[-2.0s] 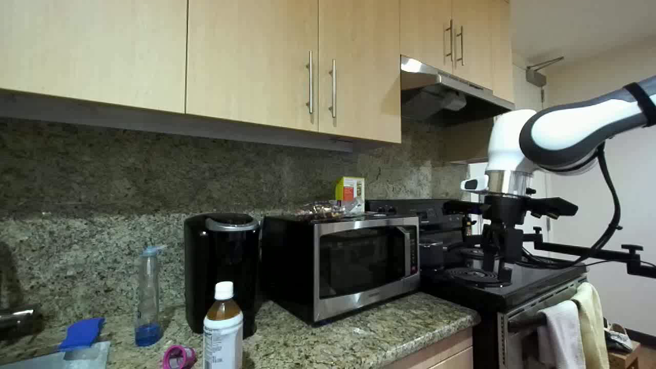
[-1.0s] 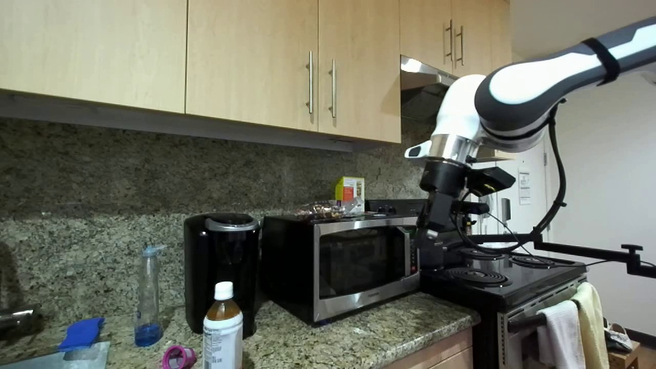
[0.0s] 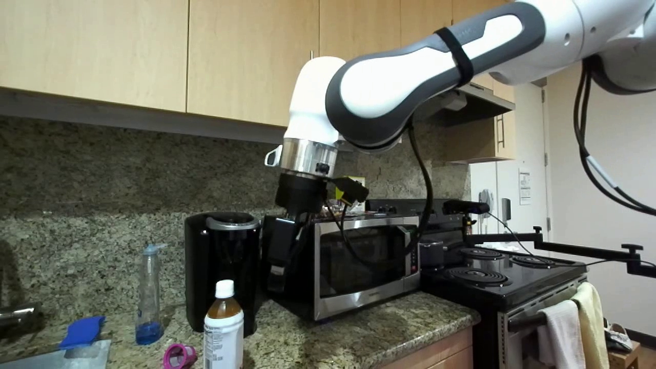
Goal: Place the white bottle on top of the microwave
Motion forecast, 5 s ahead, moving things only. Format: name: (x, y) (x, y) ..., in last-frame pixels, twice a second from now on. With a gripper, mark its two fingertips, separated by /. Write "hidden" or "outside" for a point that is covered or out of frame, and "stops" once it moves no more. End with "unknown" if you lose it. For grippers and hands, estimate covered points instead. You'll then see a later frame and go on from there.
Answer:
white-labelled bottle: (222, 346) (222, 346) (222, 346) (222, 346) (222, 346) (222, 346) (222, 346) (220, 342) (218, 312) (233, 267) (240, 262)
gripper: (290, 273)/(276, 290) (287, 269)/(271, 286) (260, 261)/(238, 277) (233, 271)/(208, 290) (232, 272)/(207, 291) (239, 277)/(214, 297) (233, 289)/(219, 300) (228, 292)/(218, 300) (227, 254)/(216, 260) (249, 216)/(238, 218) (250, 222)/(239, 225)

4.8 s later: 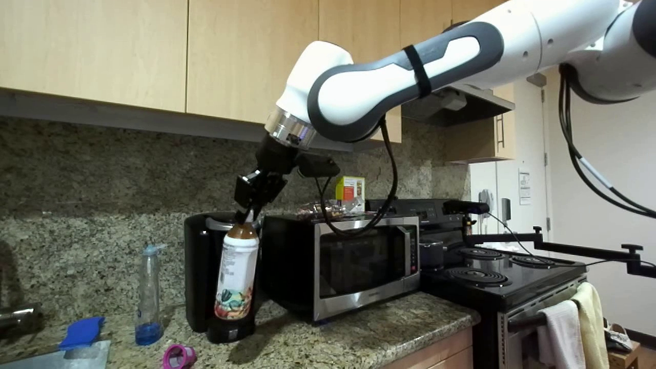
white-labelled bottle: (237, 272) (246, 246) (270, 219) (290, 199) (297, 199) (317, 178) (330, 171) (342, 165) (357, 158) (374, 171) (378, 191)
gripper: (250, 220)/(239, 222) (259, 196)/(247, 197) (293, 161)/(282, 160) (299, 161)/(288, 160) (306, 165)/(295, 163) (334, 146)/(324, 143) (359, 129)/(350, 125) (362, 134)/(352, 130) (372, 128)/(363, 125) (383, 136)/(373, 135) (383, 160)/(373, 160)

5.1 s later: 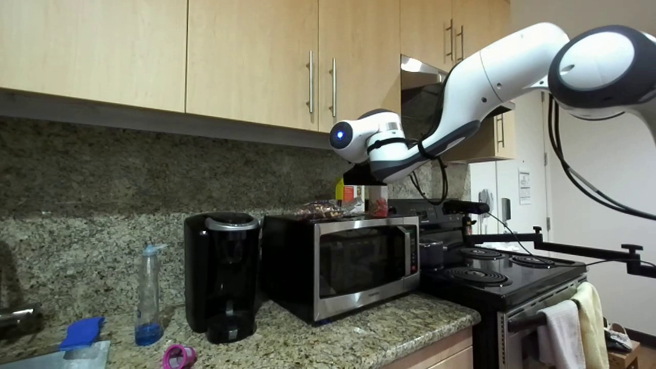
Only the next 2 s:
white-labelled bottle: (378, 194) (378, 194) (372, 193) (365, 191) (363, 191)
gripper: (383, 162)/(374, 162) (385, 163)/(376, 163) (376, 162)/(367, 162) (371, 161)/(360, 160) (378, 154)/(355, 151)

